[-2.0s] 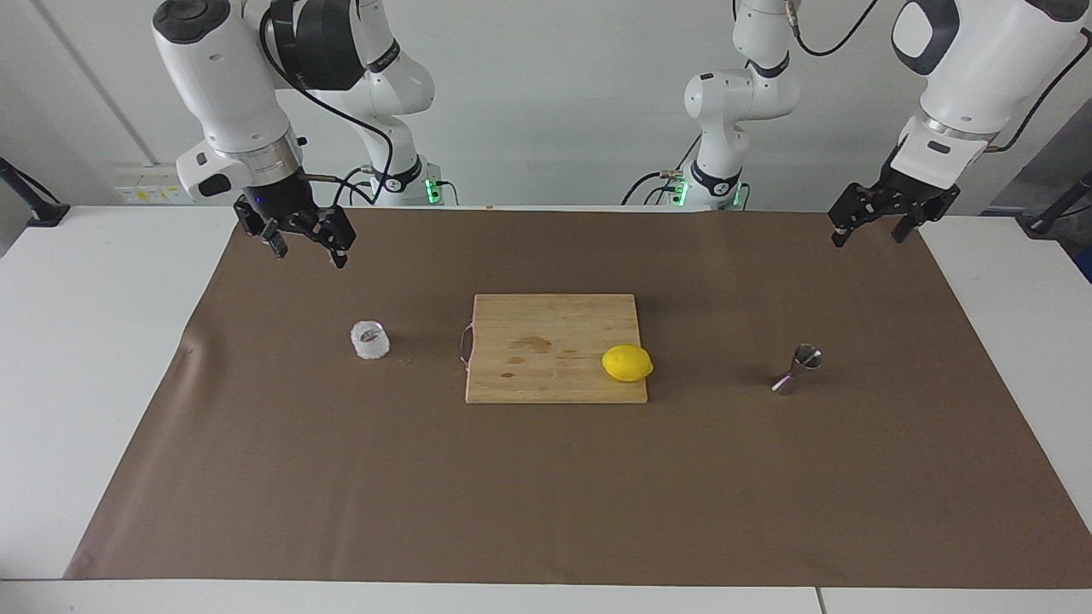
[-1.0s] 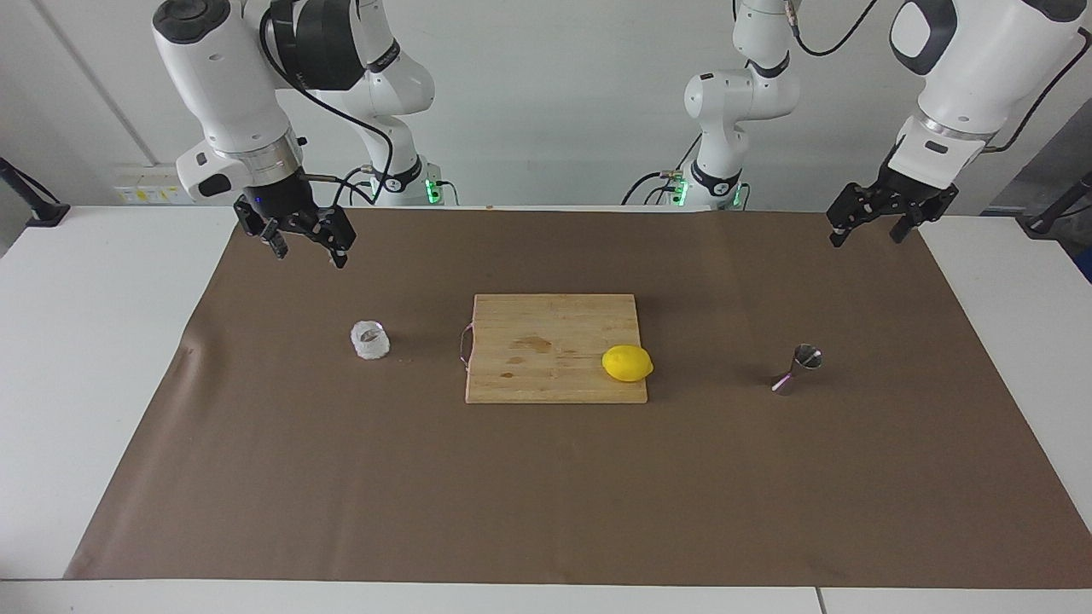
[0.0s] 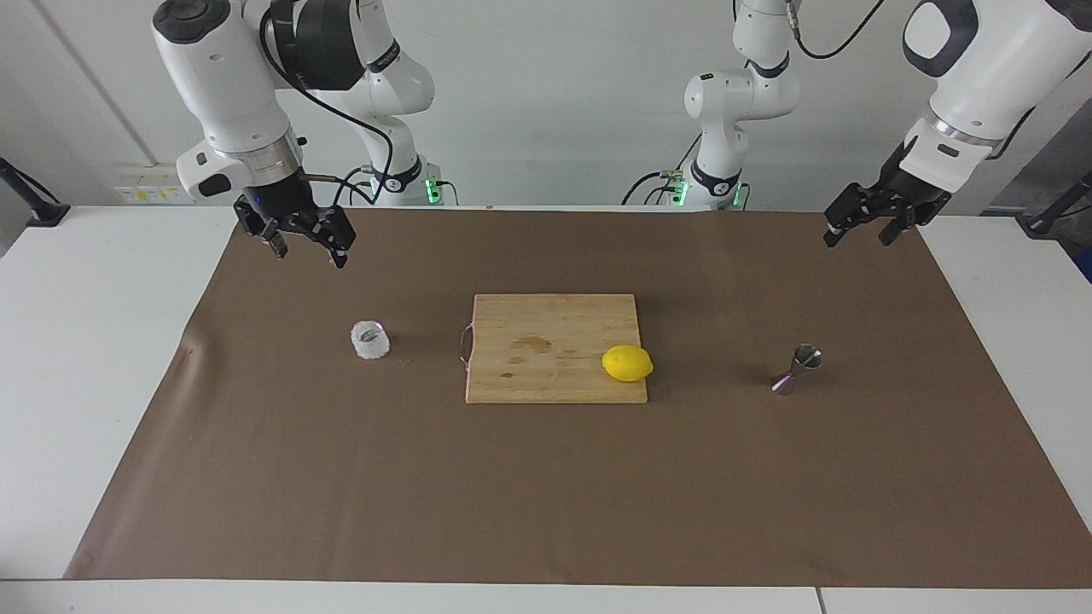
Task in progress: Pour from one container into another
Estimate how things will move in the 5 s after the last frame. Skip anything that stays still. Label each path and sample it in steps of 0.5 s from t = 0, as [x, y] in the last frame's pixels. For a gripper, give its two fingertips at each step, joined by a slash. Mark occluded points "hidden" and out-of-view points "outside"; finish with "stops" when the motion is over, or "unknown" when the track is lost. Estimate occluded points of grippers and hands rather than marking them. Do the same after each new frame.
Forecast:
robot's left gripper: [834, 241]/[886, 239] [835, 291]/[867, 280] [829, 321]/[845, 299] [816, 339]/[818, 305] [820, 351]/[815, 312] [831, 374]/[822, 333] [831, 386]/[818, 343] [820, 385]/[809, 342] [817, 384]/[807, 342] [811, 377]/[803, 340] [811, 376]/[803, 340]

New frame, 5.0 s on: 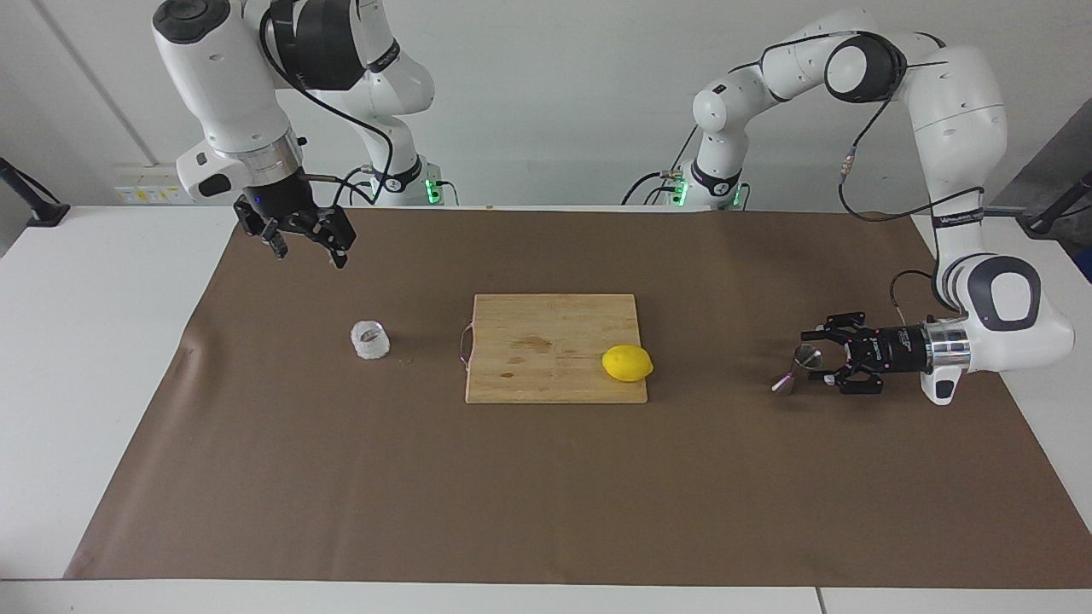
metal jigger: [797, 368] [797, 368] [797, 368] [797, 368] [797, 368] [797, 368] [797, 370] [787, 365] [759, 352] [693, 337] [626, 322]
robot's left gripper: [811, 376]/[803, 340] [807, 372]/[802, 343] [808, 373]/[802, 345] [809, 378]/[803, 352] [811, 381]/[803, 349] [809, 379]/[802, 350] [807, 377]/[801, 353] [801, 375]/[795, 351] [764, 352]/[761, 329] [693, 326]/[694, 303] [616, 323]/[617, 299]

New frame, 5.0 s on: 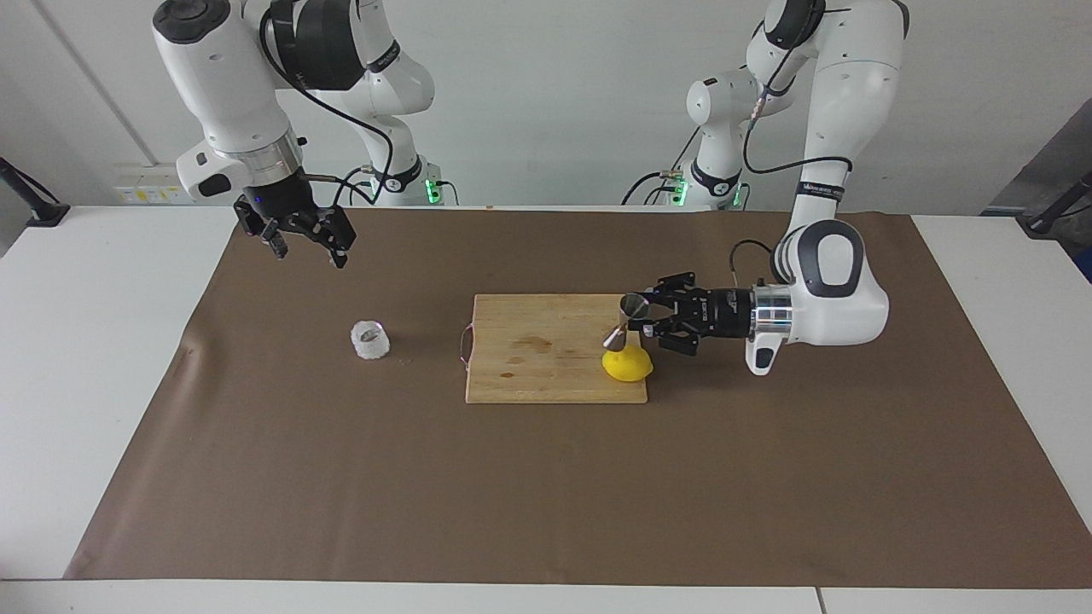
metal jigger: [626, 322] [553, 317] [525, 317] [529, 324] stops
robot's left gripper: [615, 323]/[616, 299] [546, 318]/[548, 295] [521, 318]/[522, 297] [525, 324]/[526, 305] [524, 325]/[525, 305] [526, 328]/[527, 305] [533, 336]/[535, 300] [566, 345]/[570, 311] [615, 350]/[627, 324] [659, 343]/[678, 324] [687, 339]/[723, 335]

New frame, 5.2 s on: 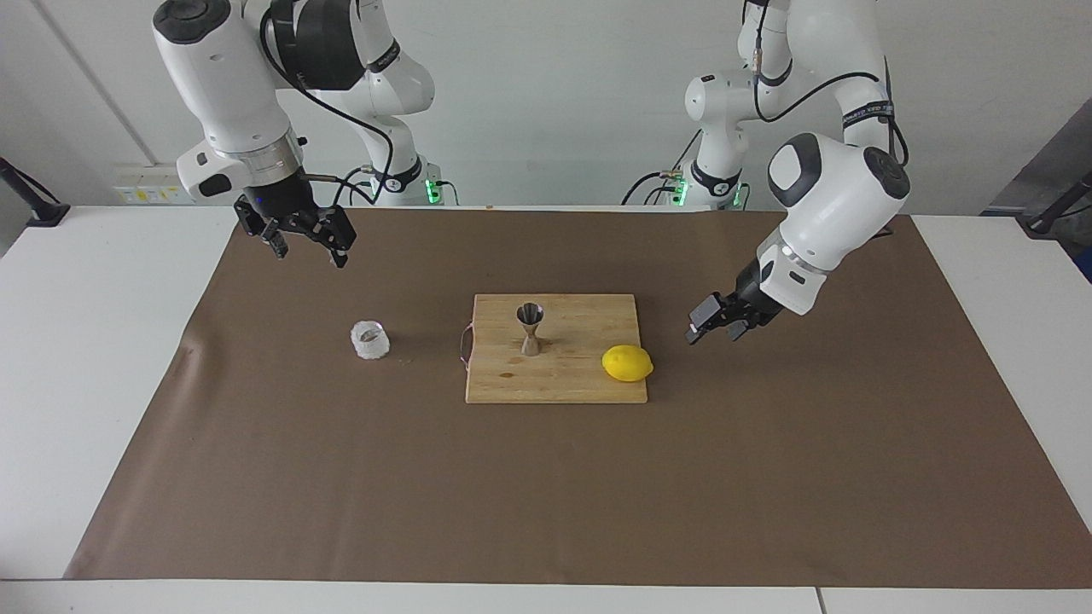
small clear glass cup: [370, 339] [370, 339] [370, 339] [370, 339] [370, 339] [370, 339] [370, 339] [370, 339] [372, 340] [386, 340] [410, 336]
robot's left gripper: [703, 341]/[746, 342] [765, 326]/[817, 327] [802, 289]/[859, 289] [799, 275]/[855, 276] [806, 260]/[863, 259] [808, 255]/[865, 254] stops
robot's right gripper: [286, 252]/[342, 261] [288, 267]/[348, 265] [299, 297]/[355, 278] [304, 324]/[346, 290] [317, 352]/[345, 311] [332, 359]/[352, 319] [353, 362]/[367, 324] [357, 364]/[371, 326] [369, 358]/[377, 336] [383, 358]/[388, 339] [409, 354]/[415, 333]

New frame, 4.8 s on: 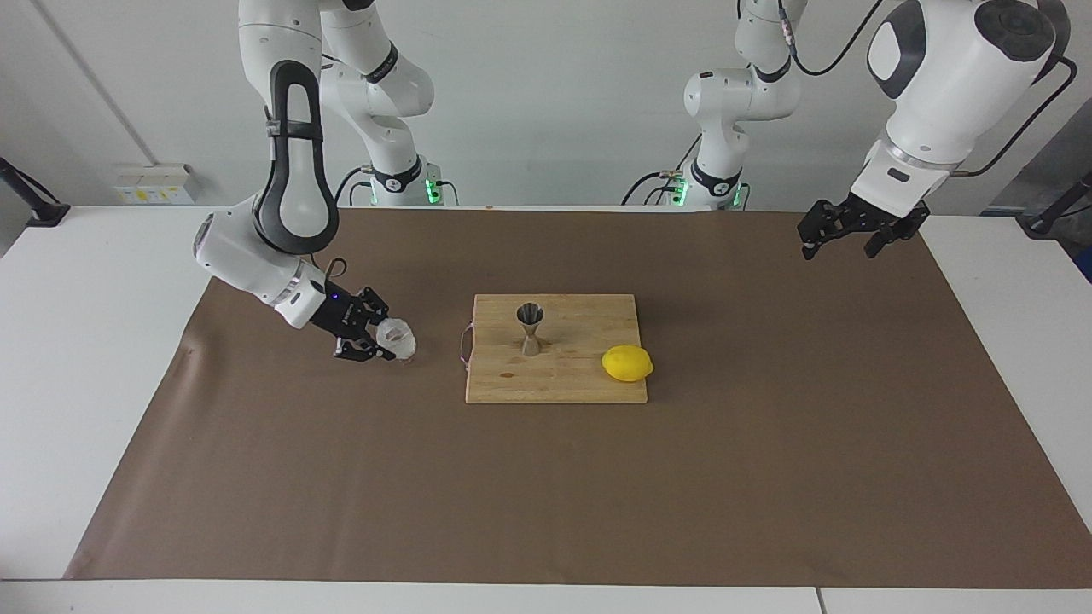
small clear glass cup: [396, 338] [427, 334] [460, 325] [486, 317] [509, 309] [511, 310] [512, 310] [511, 308] stops
robot's left gripper: [811, 254]/[869, 252] [811, 254]/[869, 252] [811, 254]/[868, 252] [811, 254]/[869, 252] [829, 256]/[885, 252] [828, 255]/[884, 252] [825, 255]/[881, 252] [827, 255]/[883, 252] [828, 255]/[885, 251] stops
robot's right gripper: [394, 356]/[401, 336] [426, 352]/[432, 331] [462, 344]/[467, 322] [482, 337]/[482, 316] [498, 330]/[497, 311] [501, 328]/[498, 311] [506, 325]/[500, 309] [505, 322]/[497, 307] [504, 318]/[495, 304] stops

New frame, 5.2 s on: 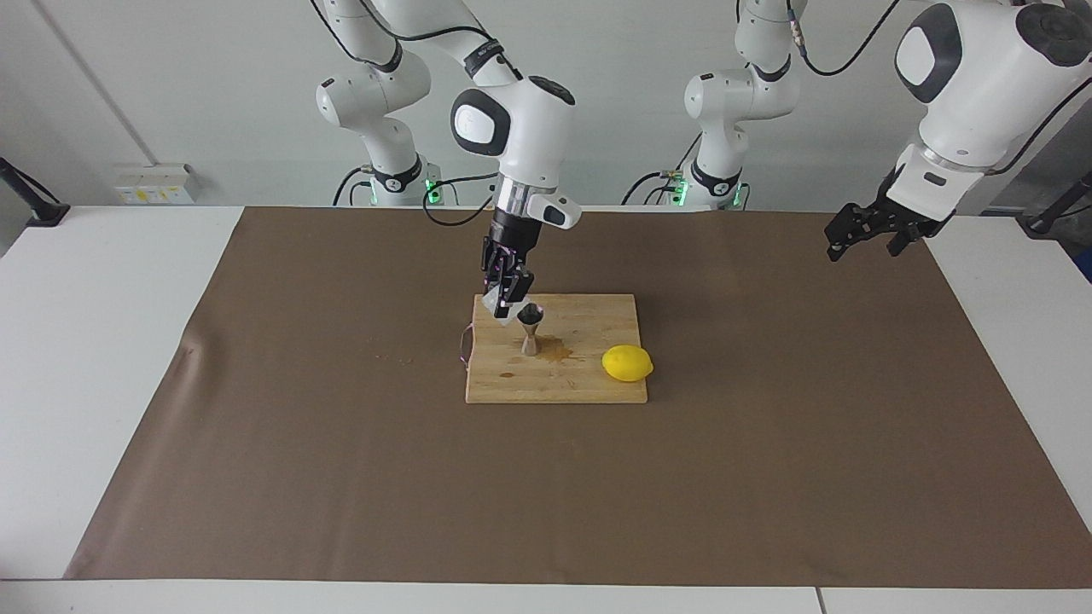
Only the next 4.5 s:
small clear glass cup: [505, 302] [503, 300] [479, 302] [418, 323] [369, 339] [348, 345] stops
robot's right gripper: [500, 315]/[492, 300] [492, 311]/[489, 295] [467, 320]/[469, 301] [410, 341]/[416, 320] [362, 355]/[369, 334] [345, 362]/[350, 342] [333, 369]/[345, 329] [313, 344]/[338, 303] [304, 314]/[350, 279] [288, 285]/[349, 276]

